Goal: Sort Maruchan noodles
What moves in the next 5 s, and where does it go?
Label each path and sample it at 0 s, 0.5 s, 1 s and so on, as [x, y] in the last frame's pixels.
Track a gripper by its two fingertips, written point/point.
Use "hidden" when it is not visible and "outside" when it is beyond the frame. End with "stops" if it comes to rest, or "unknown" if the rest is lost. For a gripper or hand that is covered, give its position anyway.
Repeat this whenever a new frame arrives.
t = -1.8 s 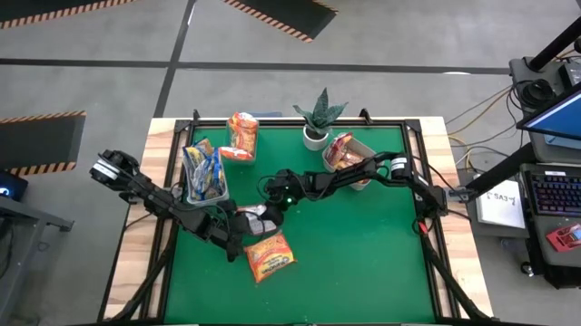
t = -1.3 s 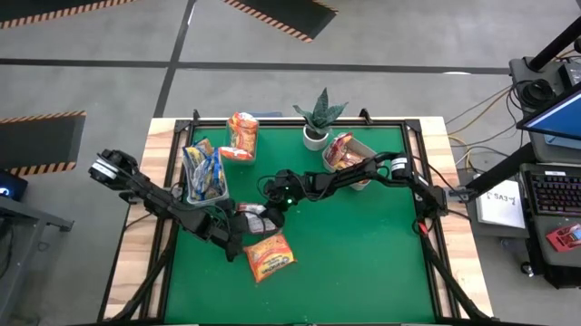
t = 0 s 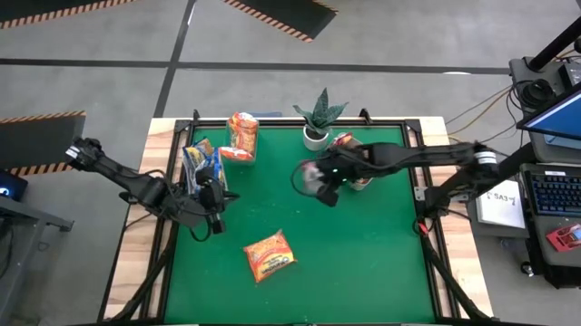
dark red noodle packet: [316, 177] [342, 171] [362, 167] stops
robot's right gripper: [317, 179]/[317, 178] [362, 156]/[363, 155] [364, 156]/[365, 155] [357, 160]/[361, 154] [346, 161]/[352, 151] [345, 155]/[346, 154] [336, 155]/[336, 155] [343, 159]/[343, 159] [339, 161]/[340, 161] [346, 152]/[346, 152] [345, 148]/[345, 148]

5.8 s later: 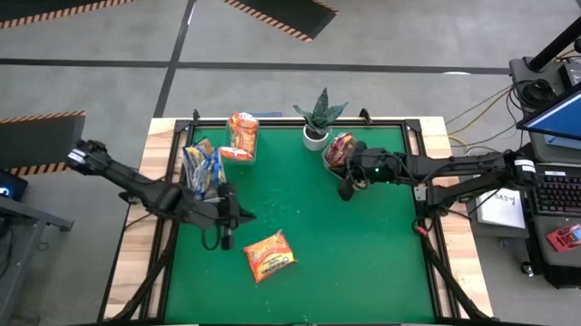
orange noodle packet: [270, 255] [270, 255] [270, 255] [270, 255] [270, 255] [271, 255] [272, 254] [274, 252] [276, 237] [266, 181] [246, 131]
robot's left gripper: [255, 217]/[255, 217] [265, 236]/[265, 236] [270, 237]/[270, 240] [269, 231]/[270, 251] [271, 235]/[273, 253] [271, 236]/[273, 251] [273, 239]/[274, 253] [274, 245]/[274, 246] [276, 238]/[276, 239] [262, 178]/[262, 178] [243, 125]/[243, 125]

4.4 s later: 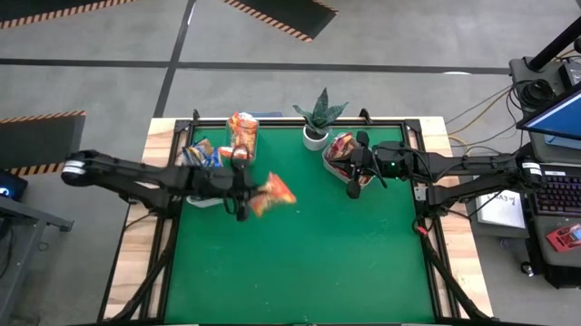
orange noodle packet: [271, 194] [247, 129] [243, 136] [241, 139] stops
robot's left gripper: [267, 193]/[267, 193] [245, 128]/[245, 128] [242, 128]/[242, 128] [241, 136]/[241, 136] [240, 139]/[240, 139] [244, 145]/[244, 145] [240, 143]/[240, 146] [236, 134]/[235, 143] [229, 122]/[229, 124] [233, 137]/[233, 137] [230, 131]/[230, 131]

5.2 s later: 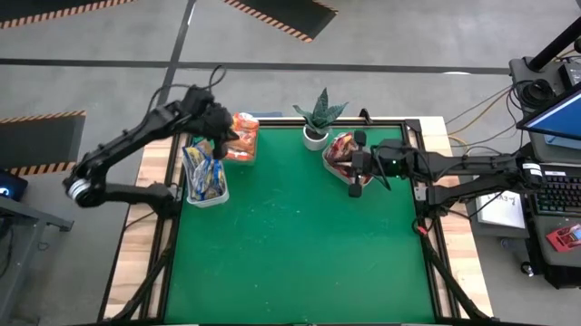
robot's left gripper: [238, 138]/[238, 138] [233, 147]/[233, 147] [233, 151]/[233, 151] [235, 182]/[235, 182] [221, 198]/[221, 198] stops
robot's right gripper: [327, 162]/[327, 161] [333, 164]/[333, 164] [352, 161]/[352, 161] [366, 159]/[366, 159] [368, 170]/[368, 170] [375, 180]/[374, 179] [368, 183]/[368, 182] stops

